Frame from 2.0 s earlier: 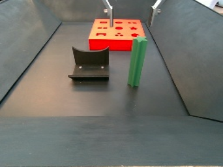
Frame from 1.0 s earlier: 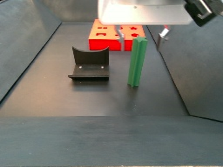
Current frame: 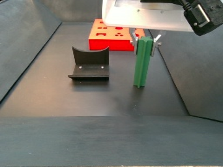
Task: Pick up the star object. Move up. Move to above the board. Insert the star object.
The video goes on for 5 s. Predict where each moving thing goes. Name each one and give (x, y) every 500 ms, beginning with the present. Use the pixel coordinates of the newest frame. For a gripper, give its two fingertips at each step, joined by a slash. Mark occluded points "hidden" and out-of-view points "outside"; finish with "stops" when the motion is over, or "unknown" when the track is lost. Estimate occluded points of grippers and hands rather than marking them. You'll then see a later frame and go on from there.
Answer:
green star peg: (143, 62) (142, 61) (142, 58) (146, 44) (146, 25) (149, 3) (145, 8) (138, 2) hidden hidden hidden
gripper: (136, 53)/(150, 55) (136, 52)/(150, 53) (135, 52)/(150, 54) (139, 34)/(155, 36) (141, 7)/(159, 9) outside outside outside outside outside outside

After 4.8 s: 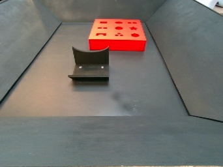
green star peg: hidden (133, 3) (135, 7) (136, 11) (135, 12) (135, 13) (135, 13) (135, 13) (135, 13) (135, 13) (135, 14)
gripper: outside outside outside outside outside outside/(141, 1) (132, 0)/(141, 1) stops

